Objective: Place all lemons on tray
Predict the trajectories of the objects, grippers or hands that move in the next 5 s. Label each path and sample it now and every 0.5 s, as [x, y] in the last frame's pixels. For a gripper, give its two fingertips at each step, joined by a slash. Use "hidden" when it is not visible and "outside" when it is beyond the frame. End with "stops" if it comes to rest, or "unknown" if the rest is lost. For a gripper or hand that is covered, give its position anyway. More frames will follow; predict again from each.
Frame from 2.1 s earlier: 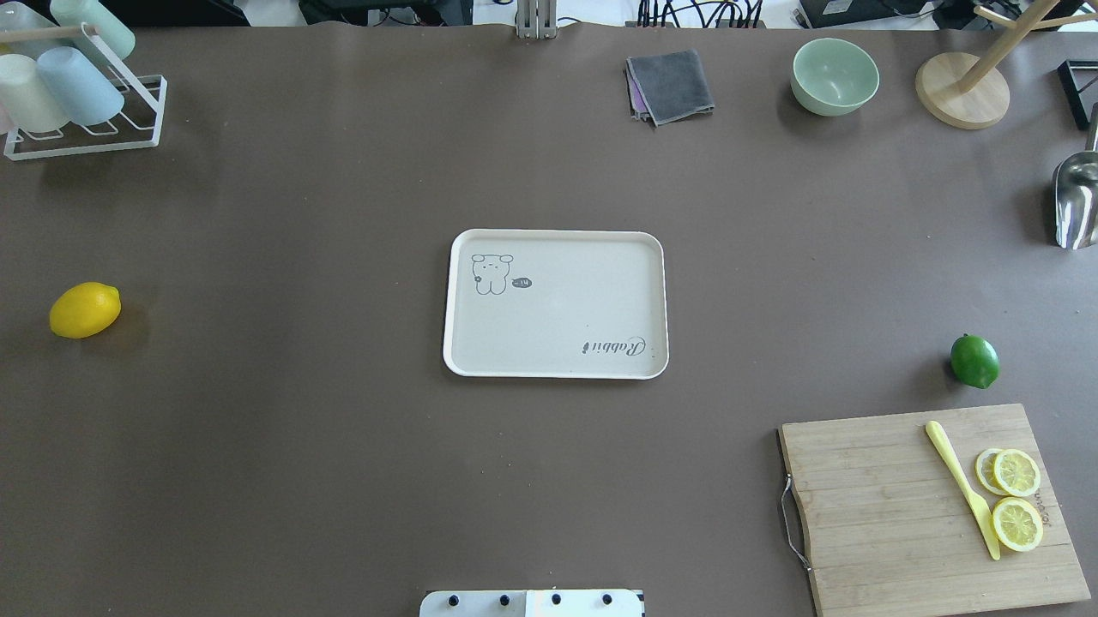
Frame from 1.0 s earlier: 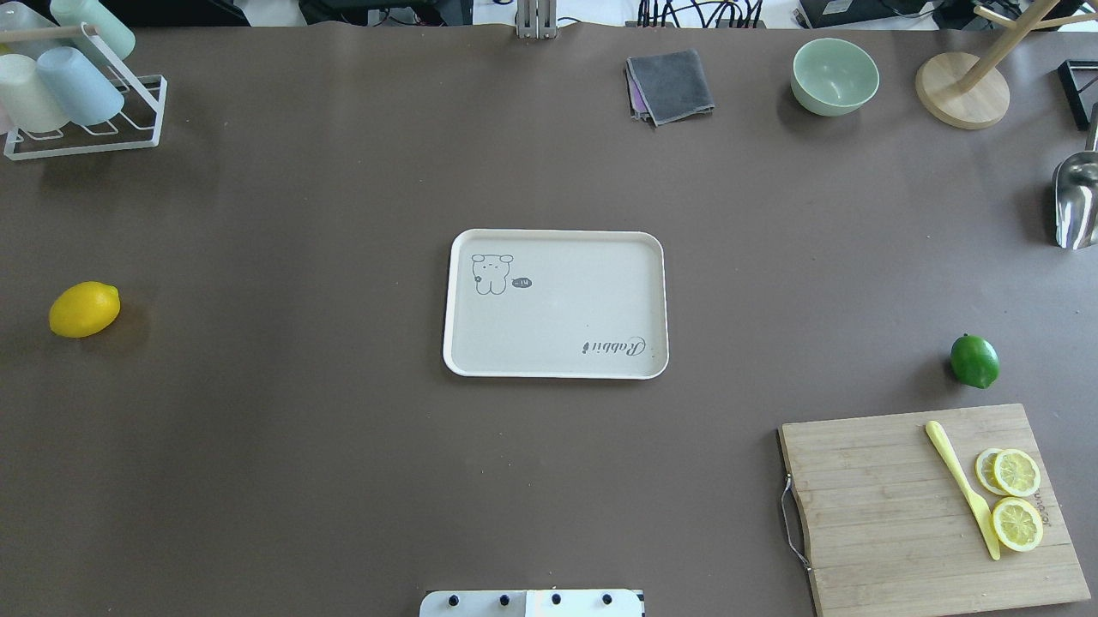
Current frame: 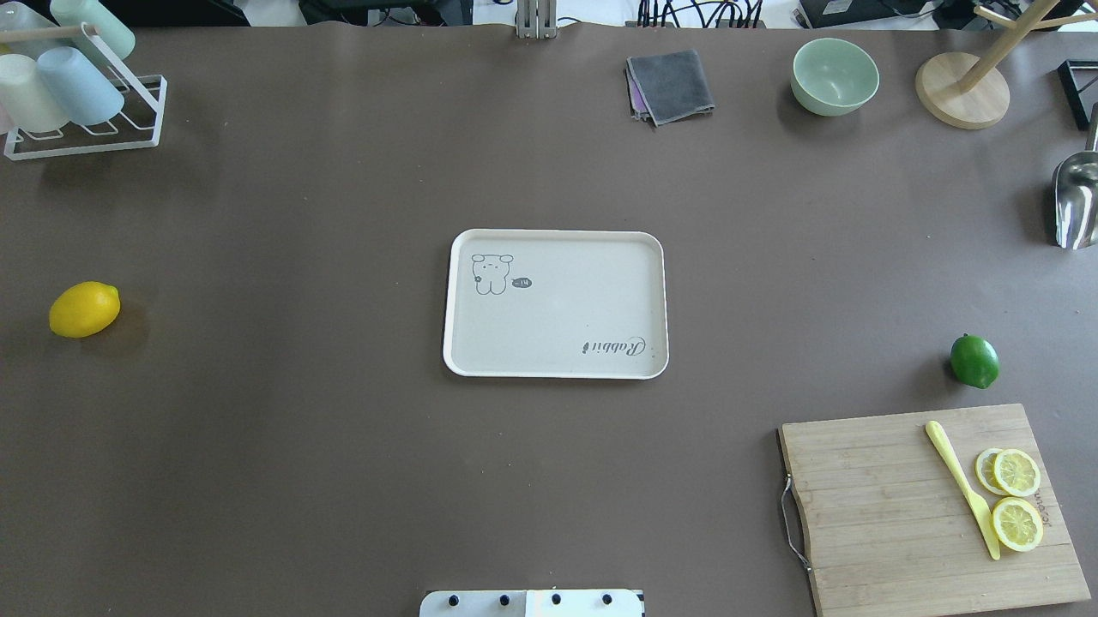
robot's left gripper: outside outside outside outside outside outside outside/[42, 182] outside/[57, 185] [12, 176]/[70, 188] [26, 185]/[82, 197] [39, 190]/[94, 203]
robot's right gripper: outside outside outside outside outside outside [1034, 261]/[1087, 248] [969, 295]/[1024, 286] [959, 333]/[1015, 327] [944, 351]/[1000, 345] [944, 370]/[1000, 363]

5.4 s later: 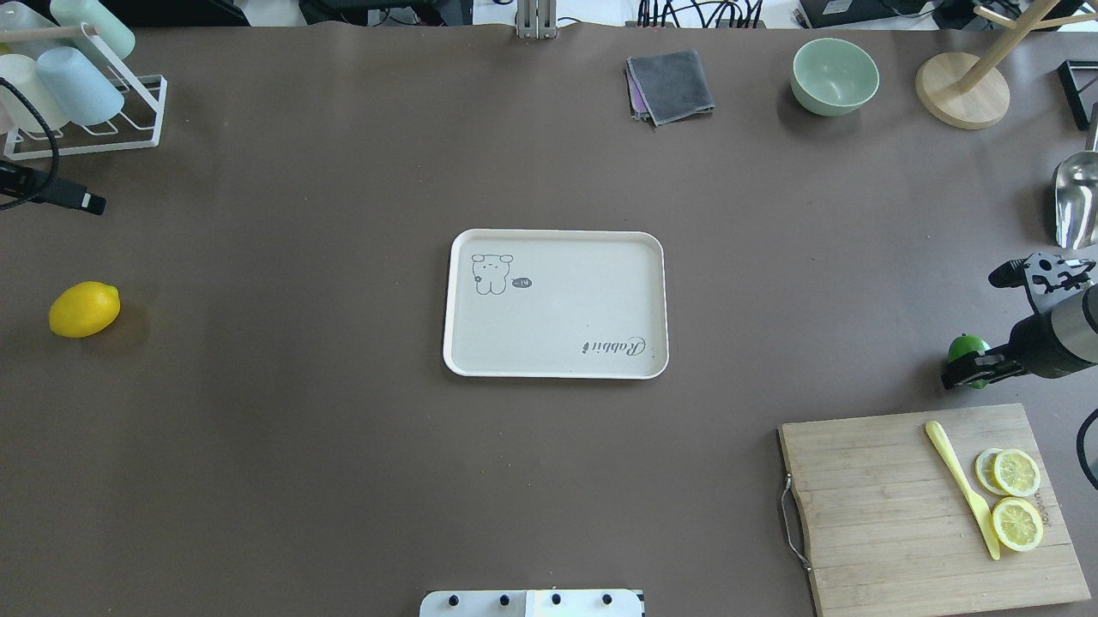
yellow lemon: [84, 310] [84, 310] [84, 310] [84, 310] [84, 310] [86, 308] [87, 307] [118, 296] [208, 239] [361, 219] [418, 235]
green lime: [971, 362] [966, 326] [945, 291] [889, 265] [826, 245] [791, 245] [755, 245] [746, 246] [730, 250] [694, 250] [665, 261]
robot's left gripper: [42, 190]/[96, 203] [44, 192]/[98, 205] [80, 211]/[129, 231] [75, 221]/[114, 259] [80, 240]/[112, 284] [72, 277]/[100, 321] [65, 289]/[91, 332] [95, 287]/[117, 315] [200, 232]/[226, 246] [348, 210]/[384, 214] [436, 247]/[477, 250]
robot's right gripper: [939, 382]/[985, 375] [940, 353]/[970, 349] [919, 313]/[949, 309] [868, 275]/[898, 274] [790, 264]/[822, 267] [750, 257]/[784, 261] [719, 264]/[754, 267] [713, 266]/[747, 269] [697, 269]/[731, 272] [660, 268]/[694, 272] [621, 277]/[655, 281]

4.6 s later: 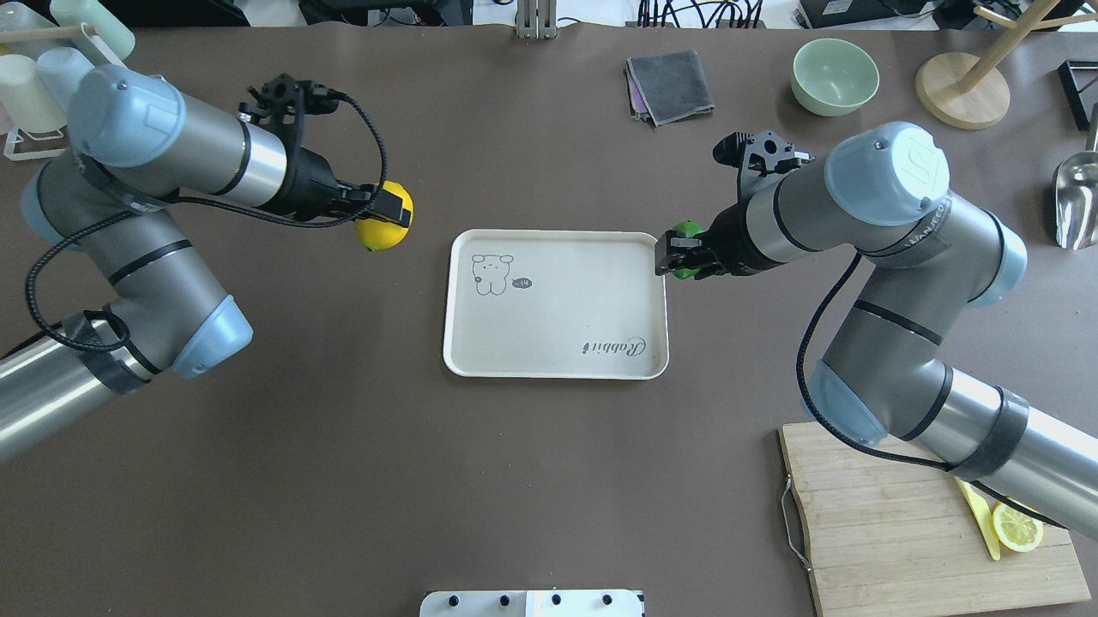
yellow lemon: [384, 216] [424, 239] [463, 262] [502, 285] stops
green lime: [688, 250] [660, 263] [633, 275] [605, 287] stops
robot's left gripper: [369, 217]/[408, 221] [441, 249]/[483, 252] [476, 263]/[518, 267] [483, 285]/[525, 290] [475, 276]/[530, 283] [411, 196]/[471, 205] [263, 146]/[324, 163] [81, 167]/[147, 184] outside outside outside
robot's right gripper: [655, 268]/[689, 272] [615, 281]/[649, 284] [602, 303]/[635, 306] [583, 290]/[642, 297] [600, 243]/[660, 255] [709, 196]/[768, 202] [824, 188]/[882, 184] [951, 195]/[1010, 188] outside outside outside

